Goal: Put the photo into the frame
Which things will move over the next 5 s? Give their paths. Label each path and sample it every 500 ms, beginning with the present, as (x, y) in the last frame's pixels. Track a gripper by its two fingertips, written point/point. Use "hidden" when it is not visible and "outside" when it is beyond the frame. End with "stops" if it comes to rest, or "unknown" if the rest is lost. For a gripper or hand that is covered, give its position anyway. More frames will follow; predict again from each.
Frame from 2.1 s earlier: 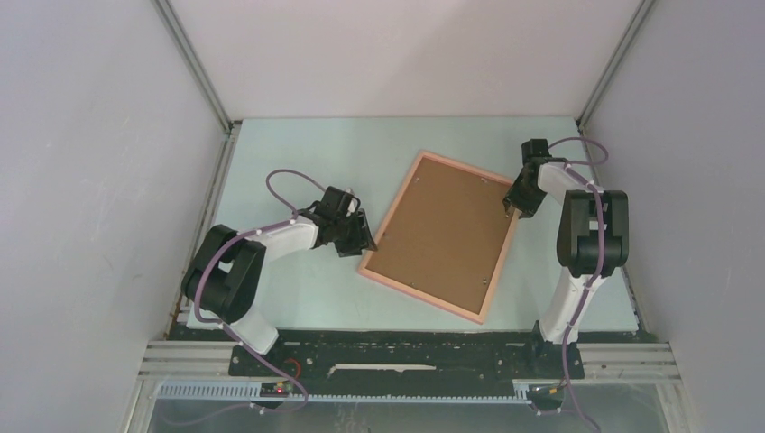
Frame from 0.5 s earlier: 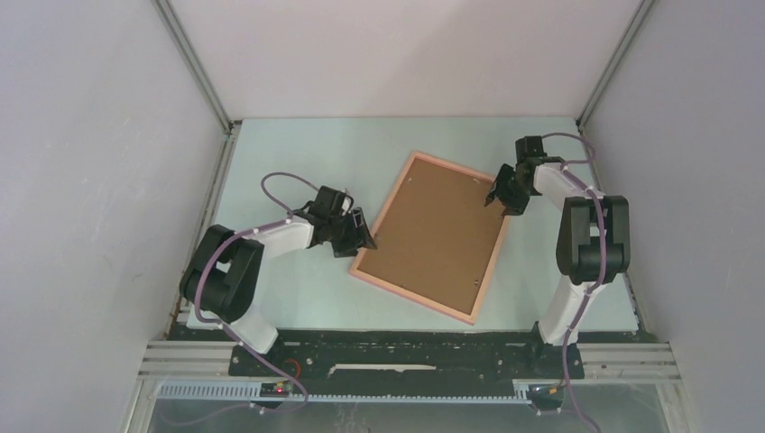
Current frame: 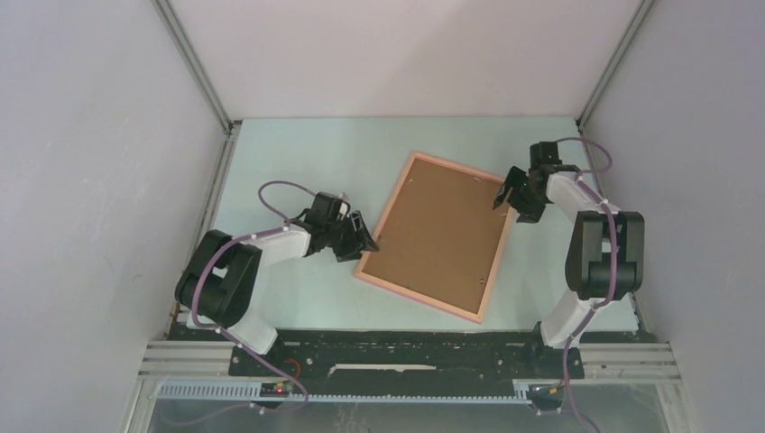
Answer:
robot's left gripper: (362, 256)/(378, 249) (371, 265)/(384, 257) (380, 270)/(392, 263) (380, 270)/(392, 263) (380, 270)/(392, 263) (380, 270)/(392, 263) (380, 270)/(392, 263) (373, 269)/(387, 263) (370, 257)/(385, 253) (377, 247)/(385, 245) (383, 245)/(384, 245)
robot's right gripper: (496, 208)/(517, 220) (486, 199)/(502, 211) (479, 186)/(497, 194) (489, 194)/(509, 202) (489, 198)/(506, 206) (492, 197)/(501, 201) (490, 195)/(502, 202) (486, 201)/(510, 208) (502, 252)/(526, 261) (476, 224)/(497, 231) (401, 187)/(406, 190)

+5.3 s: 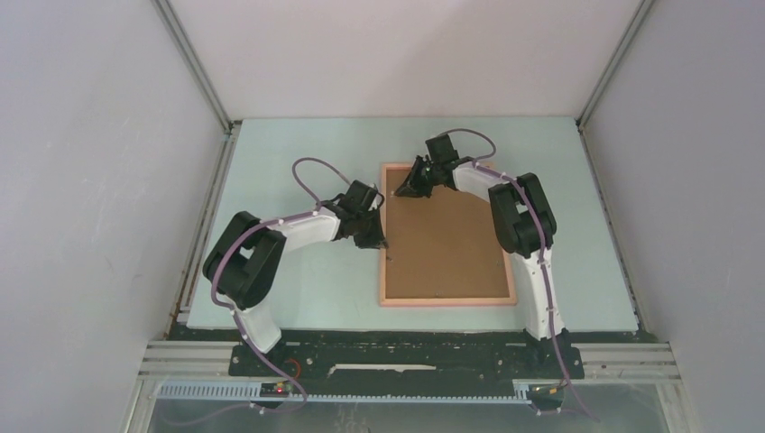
pink wooden picture frame: (445, 232) (444, 232) (442, 231) (441, 231) (441, 231) (441, 231) (441, 231) (441, 231) (432, 230) (423, 230) (422, 230)
robot's left gripper: (384, 245)/(384, 245) (383, 245)/(383, 245) (382, 244)/(382, 244) (382, 244)/(382, 244) (382, 244)/(382, 244) (382, 244)/(382, 244) (381, 244)/(381, 244) (381, 244)/(381, 244) (375, 244)/(375, 244) (362, 246)/(362, 246) (362, 246)/(362, 246)
robot's right gripper: (398, 194)/(398, 194) (391, 192)/(391, 192) (388, 192)/(388, 192) (384, 193)/(387, 193) (387, 190)/(394, 193) (383, 186)/(387, 189) (380, 191)/(384, 193) (378, 190)/(383, 192) (438, 163)/(451, 168) (478, 256)/(497, 261) (476, 259)/(489, 261)

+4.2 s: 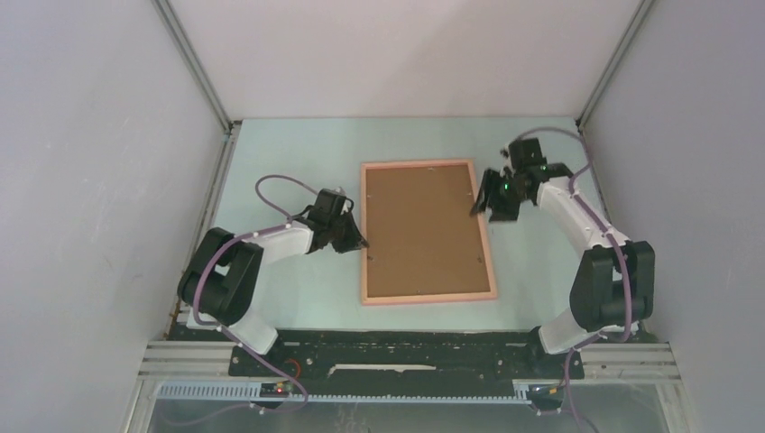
robot's left gripper: (365, 244)/(365, 244) (362, 247)/(362, 247) (362, 246)/(362, 246) (362, 246)/(362, 246) (362, 246)/(362, 246) (362, 246)/(362, 246) (362, 246)/(362, 246) (362, 246)/(362, 246) (362, 246)/(362, 246) (352, 253)/(365, 247) (350, 251)/(365, 246)
robot's right gripper: (471, 213)/(488, 219) (477, 256)/(495, 261) (476, 259)/(488, 262) (487, 260)/(487, 260) (476, 254)/(487, 255) (477, 255)/(486, 256) (475, 255)/(488, 255) (479, 253)/(494, 255) (478, 256)/(488, 257) stops

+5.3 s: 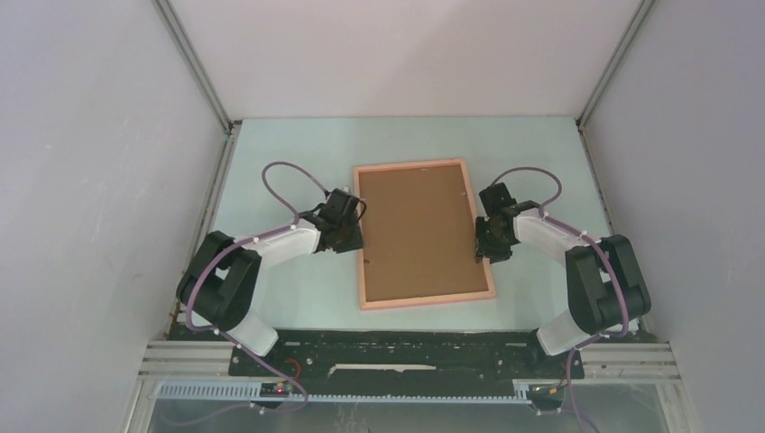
robot's left gripper: (353, 246)/(361, 245) (358, 245)/(361, 244) (359, 245)/(361, 244) (355, 247)/(359, 247) (355, 250)/(364, 249) (356, 250)/(365, 249) (356, 250)/(365, 249) (356, 250)/(365, 249) (356, 250)/(365, 248) (358, 252)/(366, 250) (373, 257)/(380, 255)
robot's right gripper: (478, 260)/(490, 261) (479, 258)/(487, 258) (480, 258)/(487, 257) (476, 252)/(483, 252) (470, 249)/(482, 249) (476, 257)/(491, 256) (473, 254)/(486, 253) (482, 252)/(482, 252) (473, 246)/(491, 248) (469, 251)/(482, 255) (474, 224)/(487, 227)

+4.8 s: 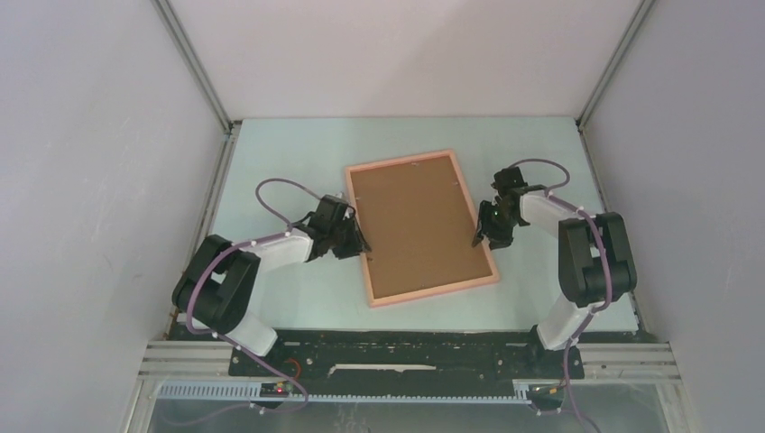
pink wooden picture frame: (417, 225) (410, 228) (410, 228) (418, 234) (431, 242) (444, 250) stops
robot's left gripper: (364, 253)/(371, 250) (411, 289)/(426, 288) (354, 216)/(376, 212) (310, 212)/(330, 201) (330, 225)/(340, 218) (352, 252)/(364, 244) (358, 245)/(365, 241) (361, 243)/(364, 242) (362, 242)/(364, 241) (359, 243)/(364, 241) (340, 226)/(352, 222)
robot's right gripper: (472, 244)/(485, 248) (459, 185)/(475, 188) (478, 215)/(497, 220) (469, 231)/(486, 237) (426, 216)/(442, 221) (388, 215)/(396, 218) (380, 225)/(381, 225) (379, 222)/(379, 222) (375, 220)/(375, 220) (398, 216)/(411, 217) (417, 276)/(430, 263)

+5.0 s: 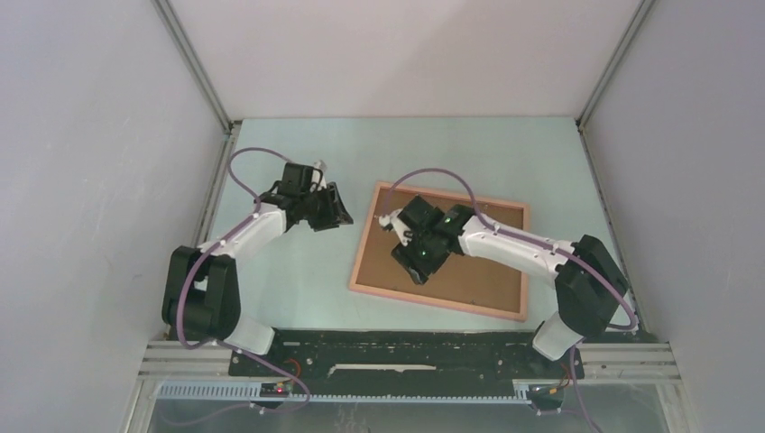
pink wooden picture frame: (445, 249) (445, 249) (445, 249) (435, 243) (405, 227) (400, 226) (400, 226) (400, 226) (400, 226) (400, 226) (395, 218)
robot's left gripper: (339, 225)/(351, 221) (334, 220)/(346, 216) (333, 219)/(345, 214) (316, 212)/(327, 205) (293, 225)/(305, 214) (299, 241)/(312, 224) (285, 241)/(302, 227) (284, 242)/(302, 229) (269, 247)/(287, 231) (263, 252)/(282, 236) (262, 251)/(281, 235)
robot's right gripper: (417, 280)/(430, 266) (420, 301)/(428, 289) (424, 303)/(430, 295) (416, 292)/(420, 287) (346, 251)/(354, 247) (370, 231)/(389, 222) (350, 256)/(364, 247) (356, 258)/(364, 252) (351, 264)/(362, 255) (355, 261)/(359, 258) (356, 251)/(356, 251)

